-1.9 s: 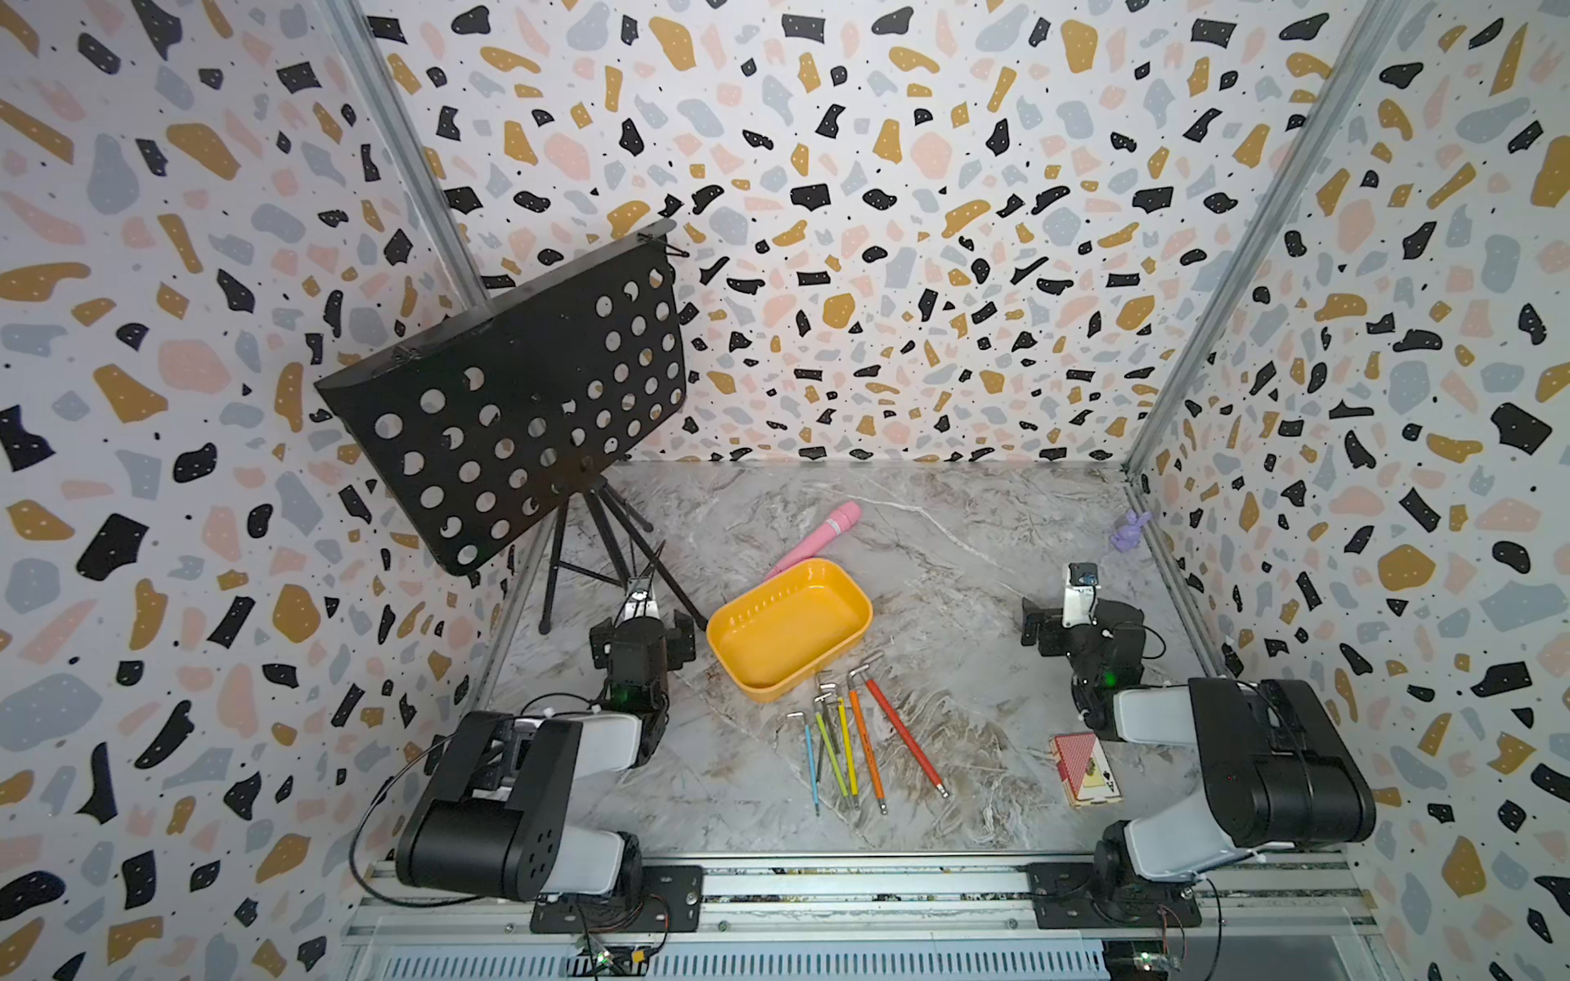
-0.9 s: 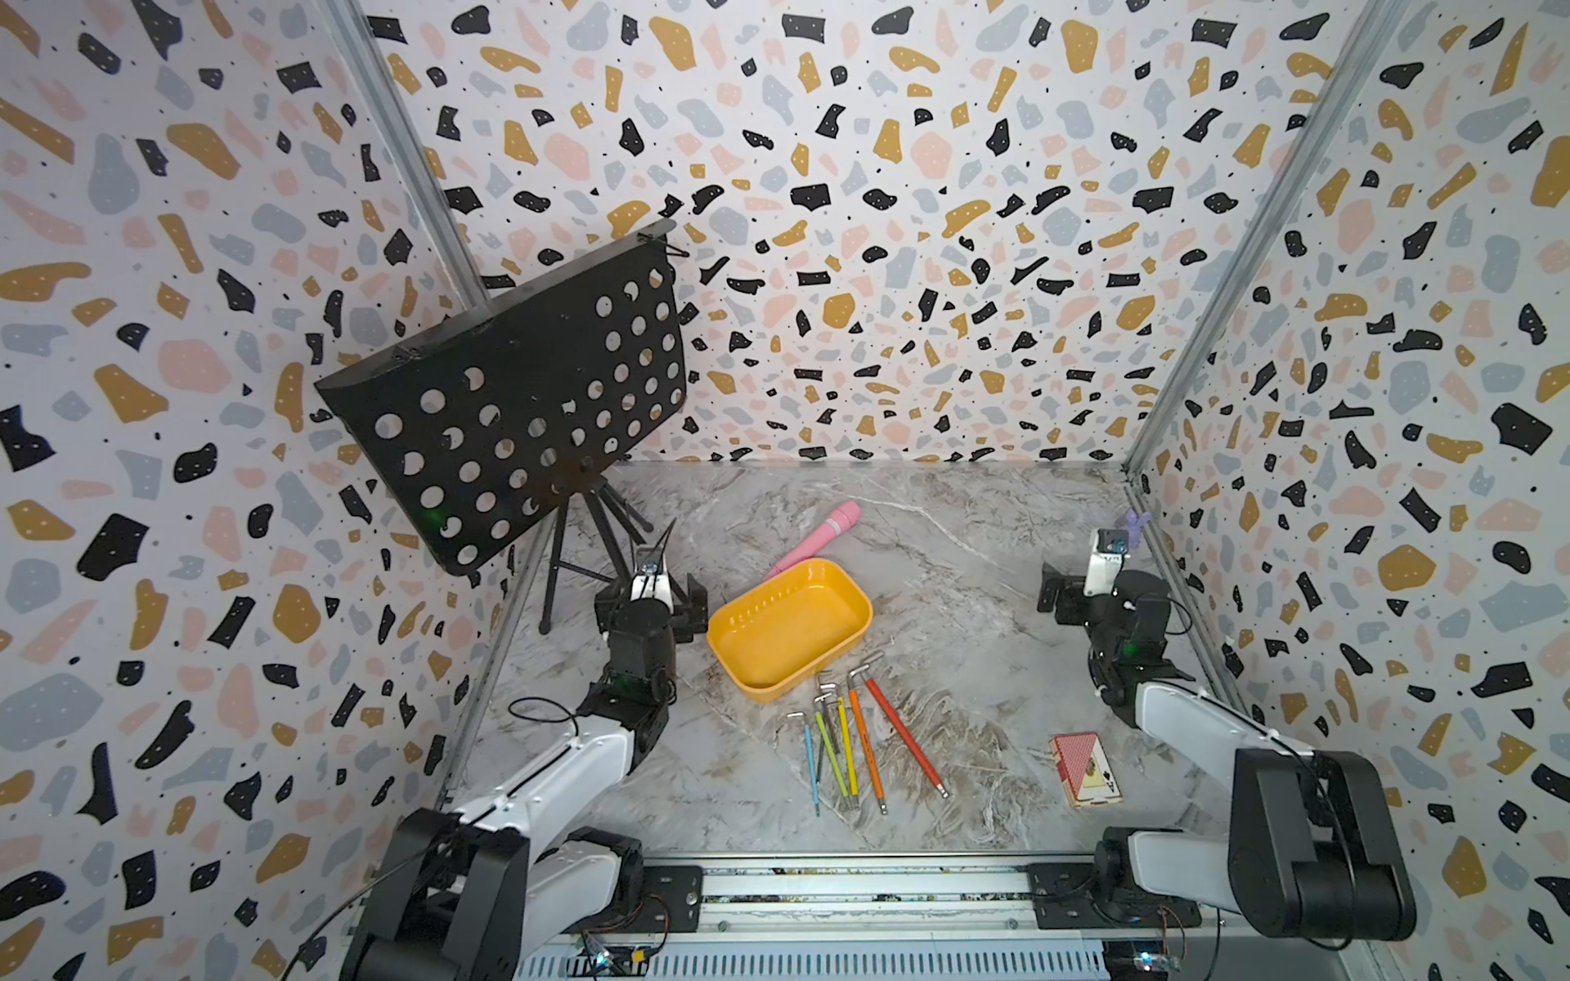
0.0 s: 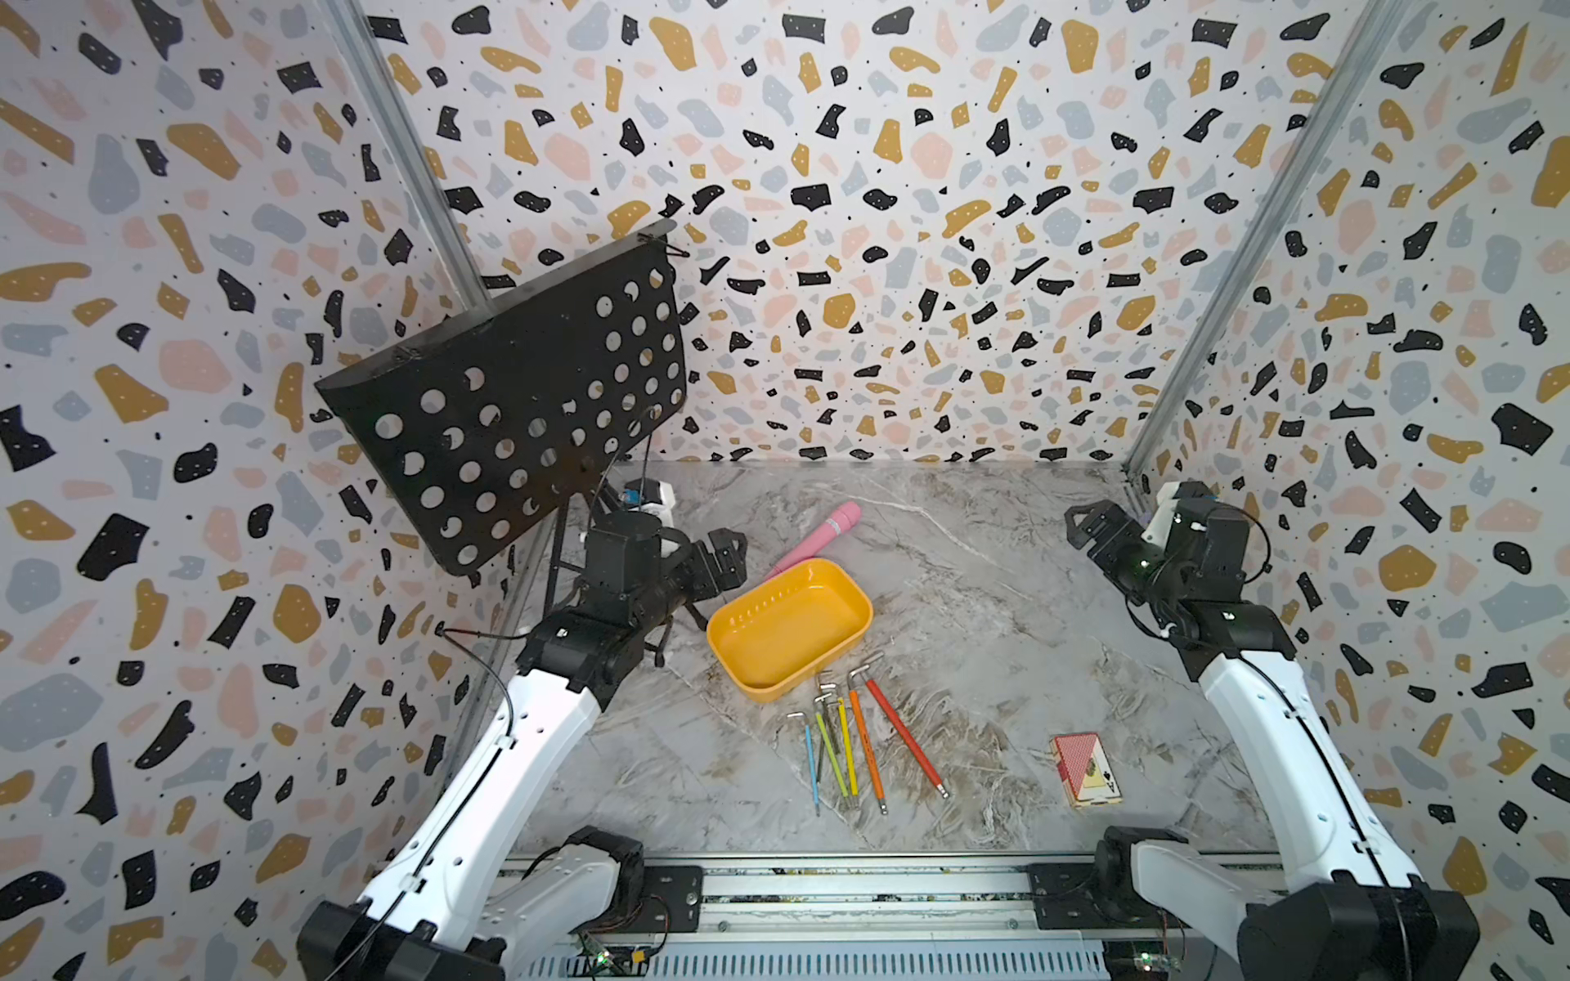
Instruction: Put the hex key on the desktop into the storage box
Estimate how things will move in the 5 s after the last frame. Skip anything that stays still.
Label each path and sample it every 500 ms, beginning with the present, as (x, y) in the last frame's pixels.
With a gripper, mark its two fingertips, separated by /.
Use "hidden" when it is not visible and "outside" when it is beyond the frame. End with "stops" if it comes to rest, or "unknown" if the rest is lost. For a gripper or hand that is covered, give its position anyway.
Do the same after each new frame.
blue hex key: (809, 760) (809, 760) (809, 760) (809, 760) (809, 760) (809, 760) (809, 760) (809, 760) (808, 763) (806, 751) (811, 701)
left gripper: (721, 532)/(743, 544) (706, 552)/(736, 571) (744, 605)/(767, 630) (763, 673)/(783, 692) (786, 725)/(809, 732) (798, 751)/(826, 754) (799, 757)/(825, 760) (802, 760)/(820, 760) (804, 762)/(816, 762) (804, 746)/(813, 746) (809, 693)/(819, 695)
right gripper: (1070, 515)/(1094, 510) (1055, 544)/(1079, 532) (1026, 584)/(1046, 580) (1015, 614)/(1026, 618) (1012, 636)/(1018, 642) stops

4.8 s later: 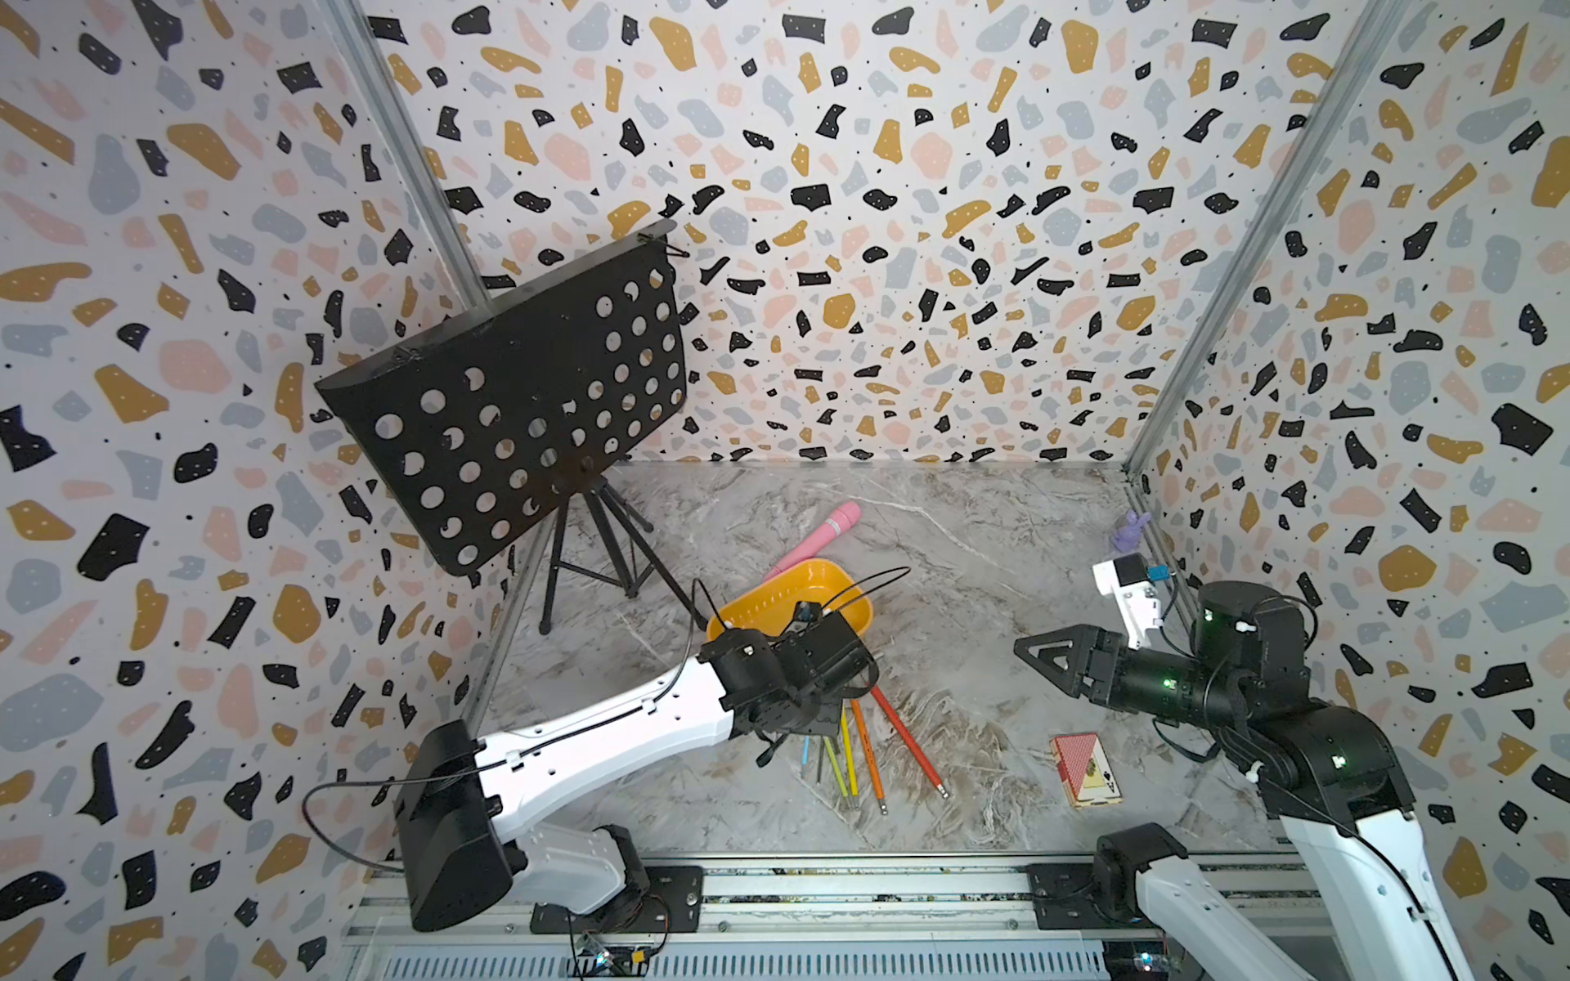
blue hex key: (805, 731) (822, 652) hidden hidden hidden hidden hidden hidden hidden (812, 662) (812, 662)
left gripper: (802, 721)/(812, 721) (819, 648)/(829, 653) (819, 654)/(829, 659) (818, 667)/(829, 672) (819, 663)/(835, 672) (814, 661)/(832, 670) (808, 660)/(829, 667) (806, 717)/(831, 720) (817, 756)/(841, 755) stops

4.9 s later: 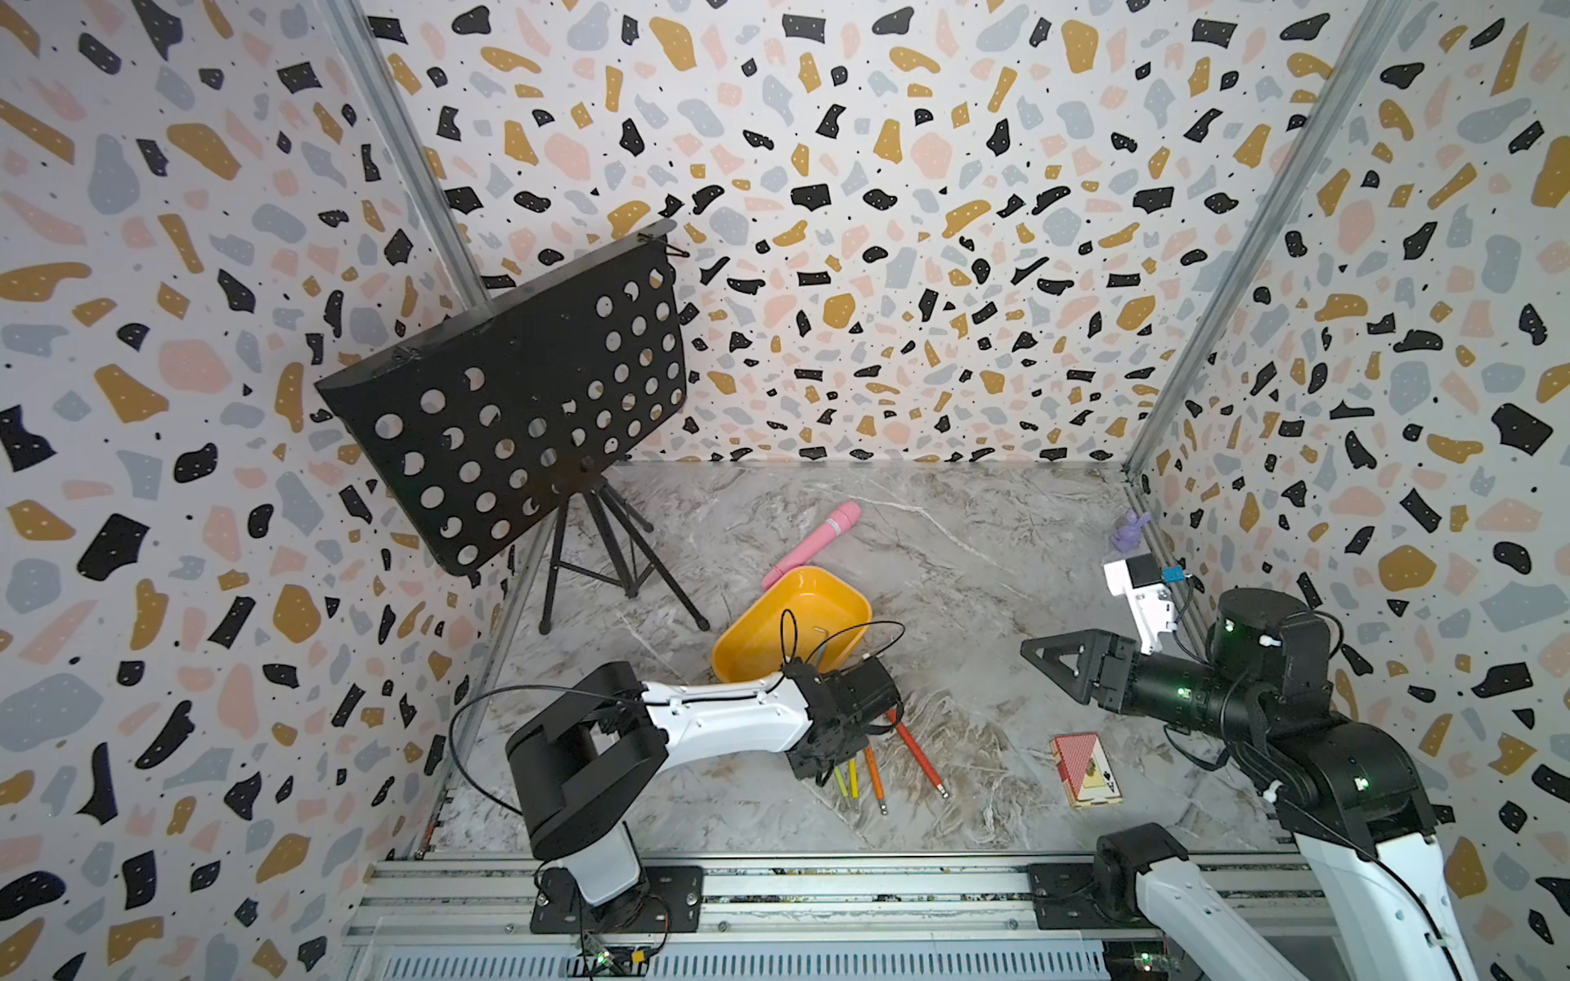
lime green hex key: (829, 750) (829, 750) (832, 751) (833, 752) (834, 753) (836, 721) hidden hidden (808, 663) stops
left gripper: (819, 768)/(839, 763) (822, 768)/(839, 763) (828, 765)/(839, 762) (830, 764)/(840, 761) (832, 763)/(841, 760) (834, 728)/(844, 728) (824, 643)/(834, 645) (819, 645)/(829, 650) (808, 663)/(821, 670) (805, 663)/(825, 672) (809, 652)/(832, 660)

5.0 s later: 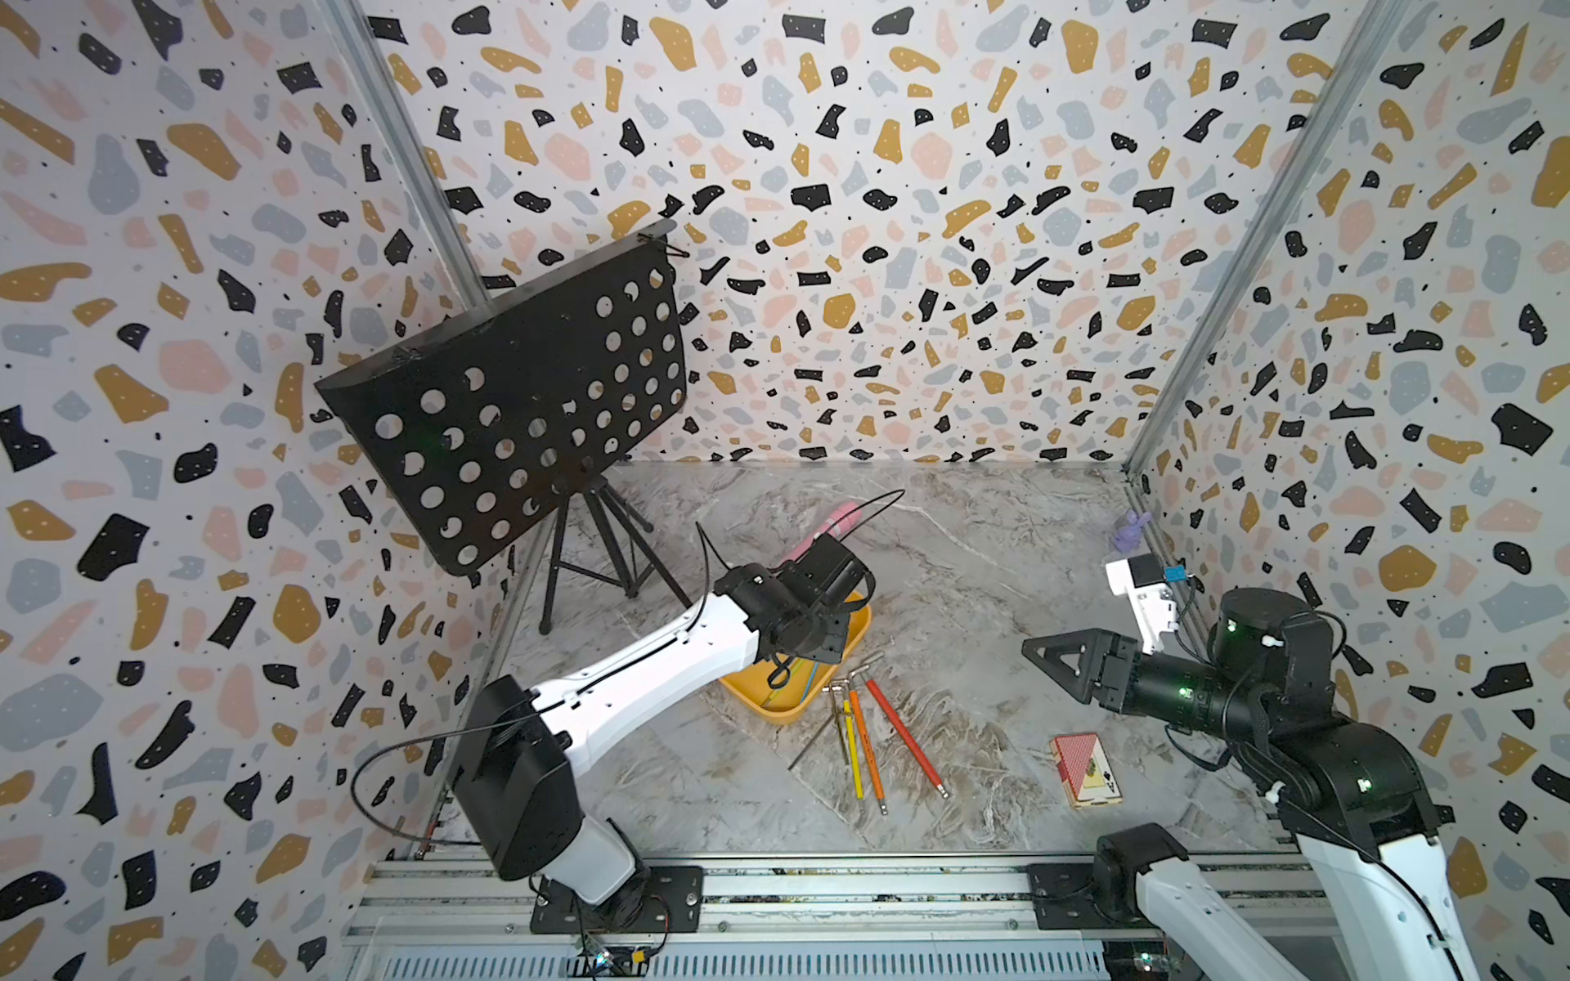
dark grey hex key: (809, 741) (809, 741) (809, 741) (815, 741) (829, 741) (840, 735) (844, 729) hidden hidden (787, 643) (782, 660)
left gripper: (809, 652)/(832, 660) (819, 713)/(843, 715) (817, 721)/(841, 723) (822, 721)/(842, 723) (829, 721)/(843, 722) (839, 721)/(850, 721) (844, 719)/(854, 719) (829, 681)/(839, 683) (809, 639)/(818, 643) (797, 633)/(807, 638) (794, 649)/(805, 654)

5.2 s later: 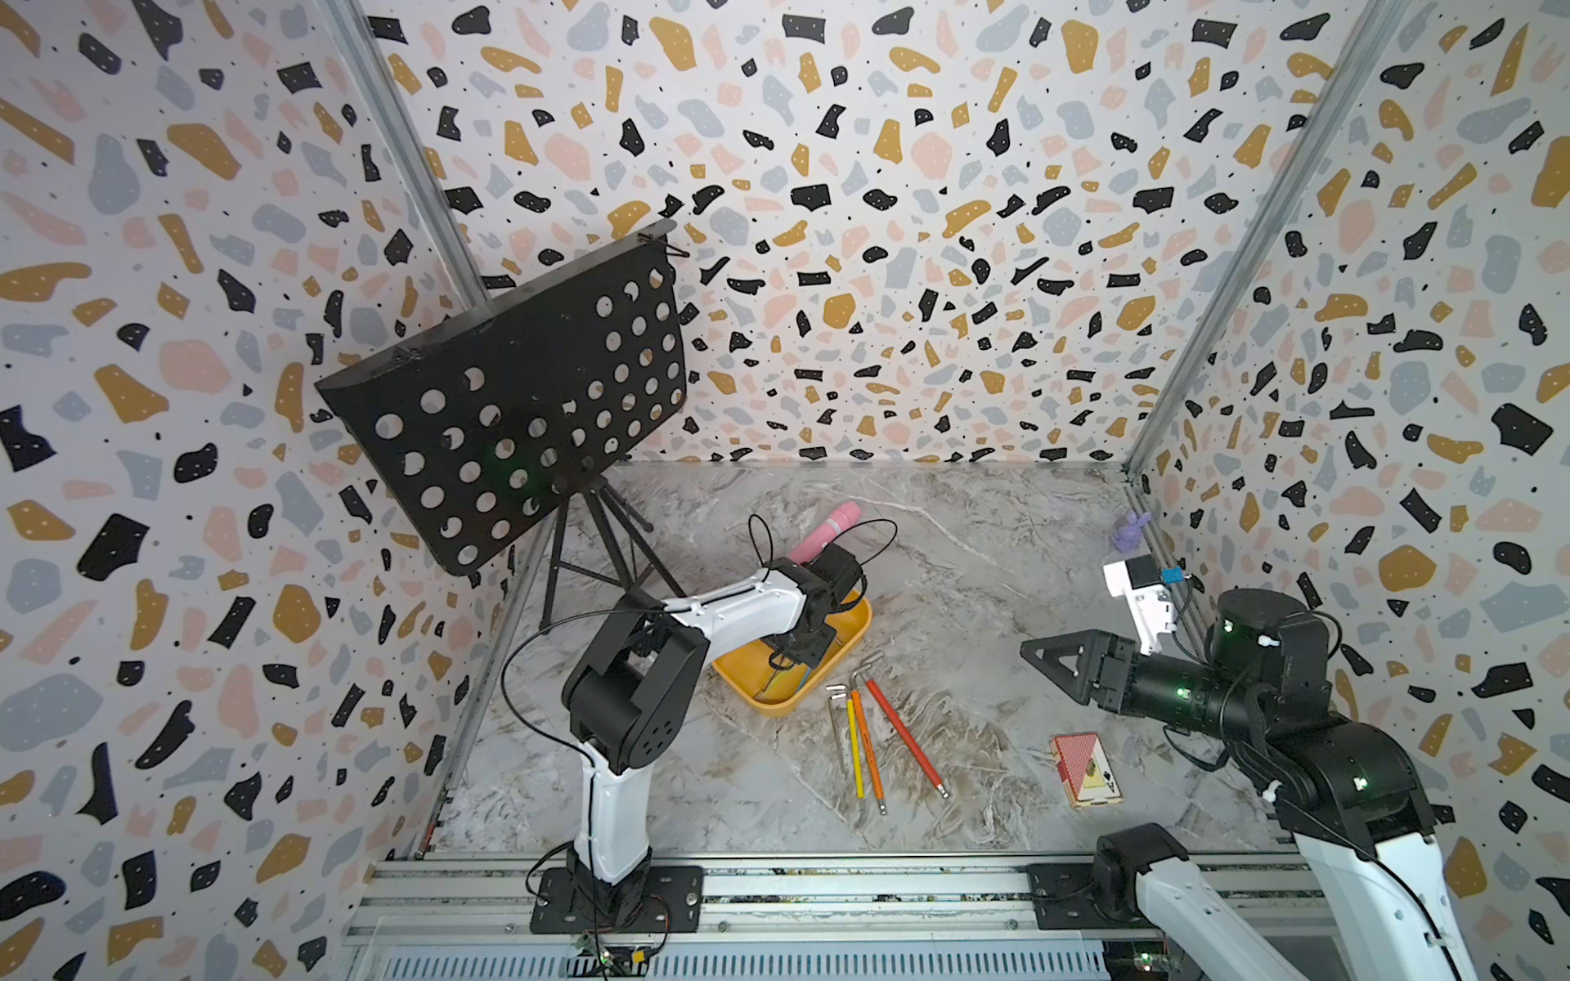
left gripper: (792, 655)/(805, 660) (792, 669)/(808, 673) (791, 683)/(811, 686) (790, 697)/(815, 699) (821, 727)/(846, 726) (830, 742)/(854, 737) (832, 746)/(854, 741) (832, 740)/(850, 737) (832, 732)/(845, 730) (831, 720)/(846, 718) (830, 706)/(849, 705)

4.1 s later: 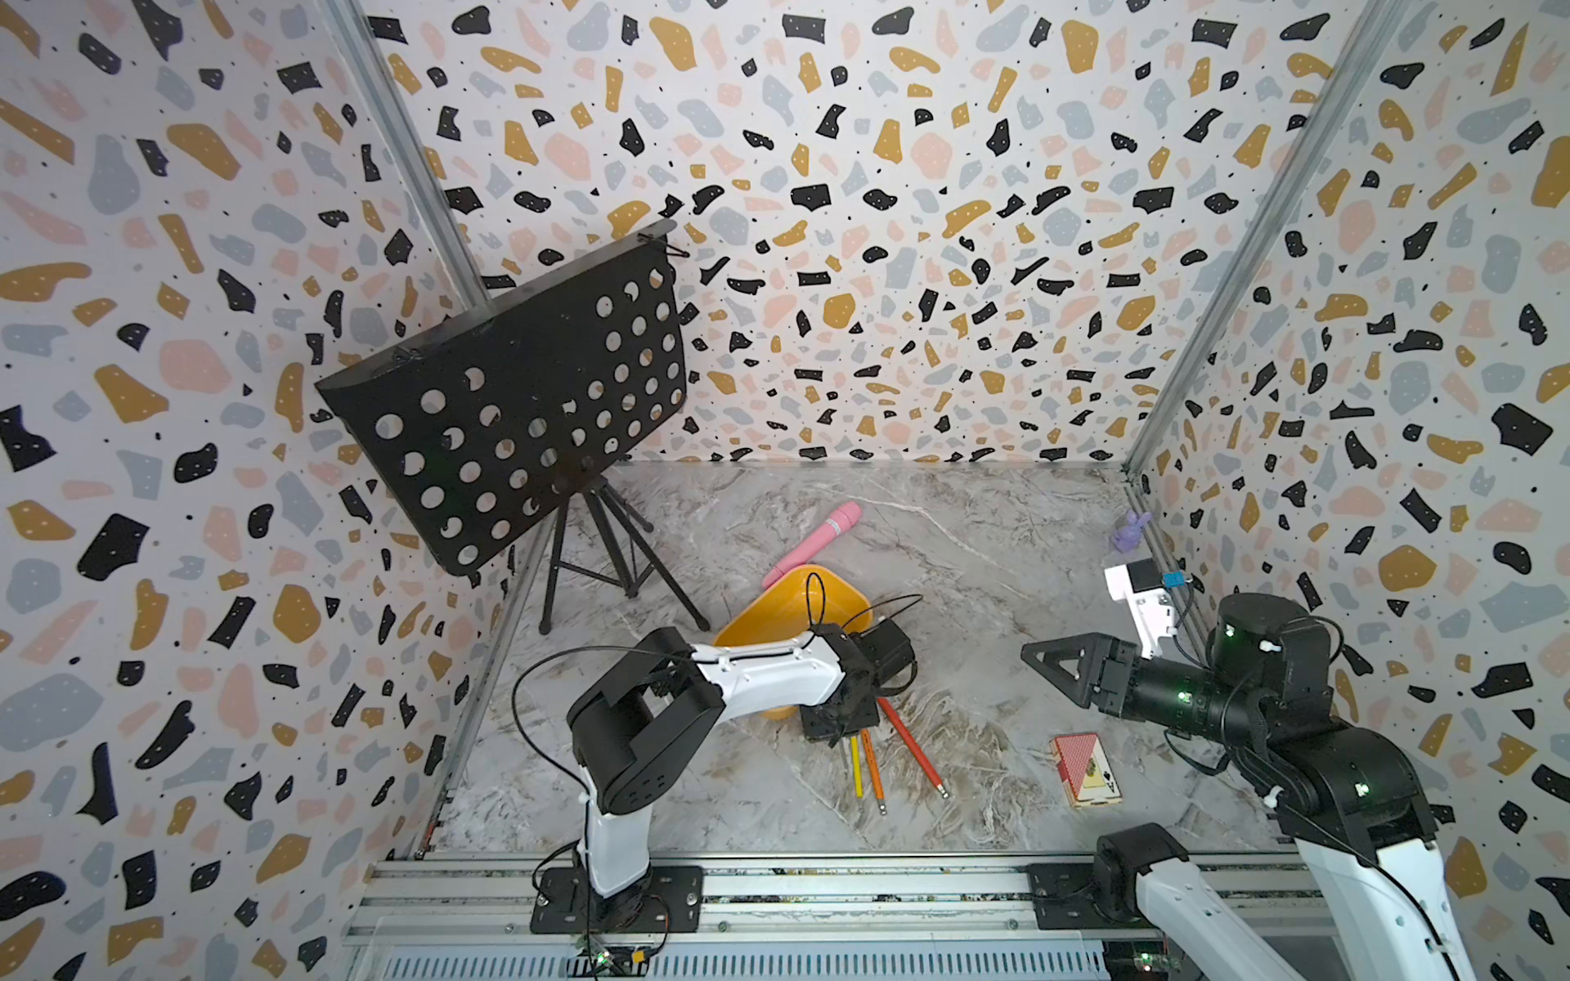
left gripper: (832, 731)/(844, 728) (831, 717)/(847, 715) (830, 703)/(849, 702) (829, 697)/(851, 696) (828, 721)/(850, 717) (827, 746)/(849, 738) (824, 748)/(846, 738) (829, 748)/(843, 741) (832, 742)/(841, 737) (817, 684)/(827, 681) (794, 626)/(804, 627)

